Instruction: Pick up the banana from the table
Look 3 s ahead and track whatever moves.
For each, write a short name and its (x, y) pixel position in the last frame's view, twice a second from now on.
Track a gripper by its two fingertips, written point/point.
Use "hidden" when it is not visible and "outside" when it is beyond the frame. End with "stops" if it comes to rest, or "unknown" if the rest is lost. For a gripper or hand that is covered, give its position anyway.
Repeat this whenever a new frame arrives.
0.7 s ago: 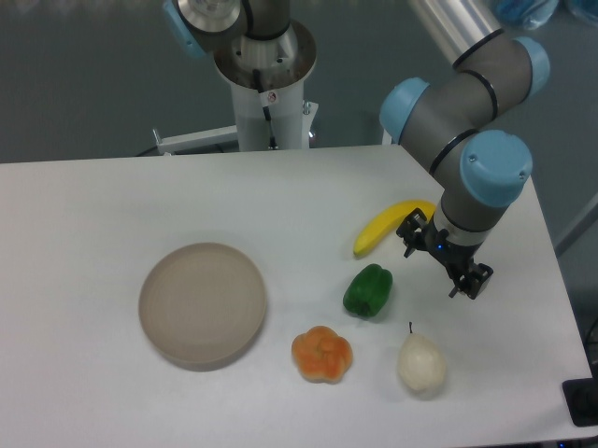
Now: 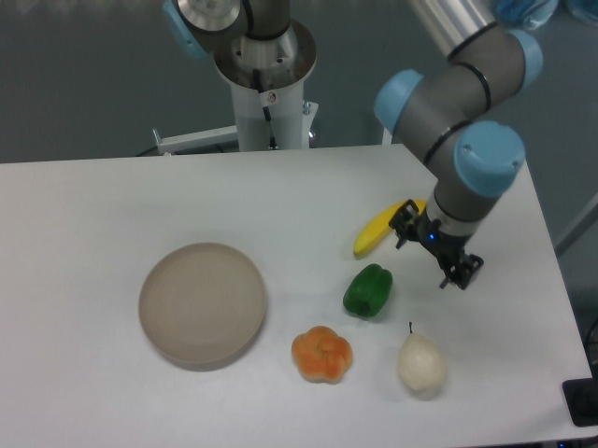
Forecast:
yellow banana: (398, 220) (398, 220) (398, 220) (398, 220) (398, 220) (409, 218) (424, 216)
gripper: (446, 290)/(406, 254) (422, 231)/(387, 196) (411, 217)/(381, 182) (407, 231)/(377, 198) (399, 230)/(371, 199) (399, 223)/(392, 215) (431, 219)/(423, 212)

